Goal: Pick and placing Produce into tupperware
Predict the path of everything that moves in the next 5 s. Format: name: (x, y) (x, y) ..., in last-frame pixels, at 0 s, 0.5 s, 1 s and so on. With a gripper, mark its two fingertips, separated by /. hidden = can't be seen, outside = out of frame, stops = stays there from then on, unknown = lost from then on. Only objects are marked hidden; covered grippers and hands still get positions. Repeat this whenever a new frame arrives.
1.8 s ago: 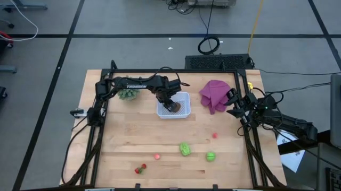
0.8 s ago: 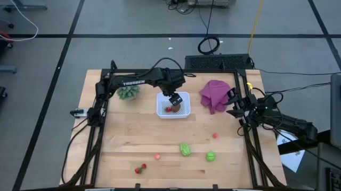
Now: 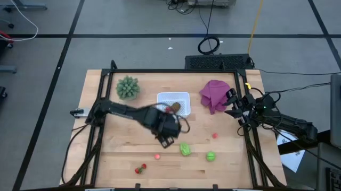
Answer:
robot's left gripper: (159, 128)/(164, 136) (156, 149)/(162, 156) (156, 154)/(162, 161) (153, 153)/(159, 159) (156, 151)/(162, 157) (156, 151)/(161, 157) (155, 152)/(160, 158) (153, 153)/(159, 159) (154, 153)/(159, 158) stops

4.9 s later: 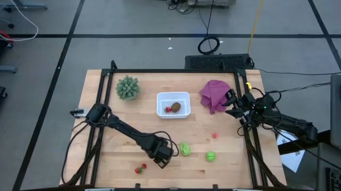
brown kiwi: (176, 107) (176, 107) (176, 107) (176, 107) (178, 108) (181, 110) (183, 110) (183, 110) (183, 110) (183, 110) hidden
robot's left gripper: (155, 155)/(158, 158) (155, 154)/(158, 158) (157, 135)/(161, 138) (167, 103)/(170, 107) (170, 101)/(172, 104) (173, 102)/(175, 106) (176, 99)/(178, 103) (176, 99)/(178, 103) (175, 99)/(178, 104) (171, 93)/(175, 99) (163, 119)/(168, 127)

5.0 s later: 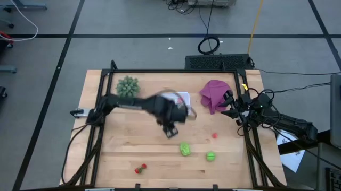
robot's left gripper: (163, 119)/(168, 127) (145, 149)/(152, 156) (141, 164)/(149, 169) (140, 165)/(147, 170) (141, 163)/(148, 169) (141, 165)/(148, 170) (142, 166)/(147, 169) (144, 161)/(148, 164) (147, 146)/(151, 149) (160, 117)/(163, 119) (172, 102)/(175, 104)

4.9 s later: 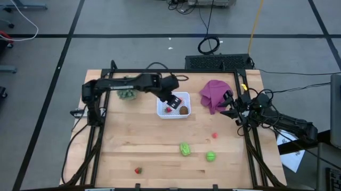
robot's left gripper: (171, 100)/(174, 102) (171, 102)/(174, 104) (171, 103)/(174, 105) (173, 104)/(176, 107) (173, 103)/(176, 106) (173, 105)/(176, 108) (172, 104)/(178, 108) (171, 102)/(177, 107) (159, 125)/(165, 131) (149, 147)/(154, 156) (143, 169)/(149, 175)

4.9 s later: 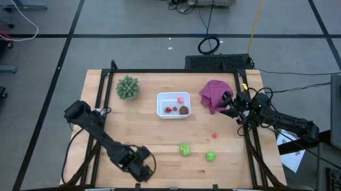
robot's left gripper: (141, 164)/(147, 170) (137, 172)/(144, 180) (135, 167)/(142, 174) (135, 167)/(142, 173) (137, 168)/(143, 174) (139, 170)/(142, 174) (144, 164)/(148, 167) (154, 150)/(158, 153) (164, 122)/(168, 125) (171, 97)/(174, 100) (173, 100)/(176, 103)

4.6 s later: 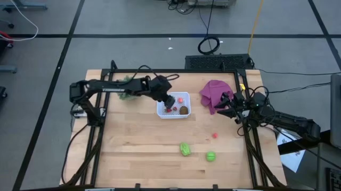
robot's left gripper: (171, 99)/(174, 101) (173, 101)/(176, 104) (174, 101)/(177, 104) (173, 101)/(176, 105) (173, 102)/(176, 105) (174, 102)/(178, 106) (173, 99)/(177, 104) (174, 103)/(178, 108) (161, 124)/(165, 131) (143, 122)/(148, 129) (129, 123)/(135, 128)
robot's right gripper: (218, 111)/(215, 107) (217, 112)/(214, 107) (216, 112)/(213, 108) (216, 112)/(213, 108) (216, 112)/(213, 108) (216, 113)/(213, 109) (216, 113)/(213, 109) (219, 120)/(216, 116) (222, 132)/(217, 126) (193, 137)/(191, 130) (192, 139)/(191, 134)

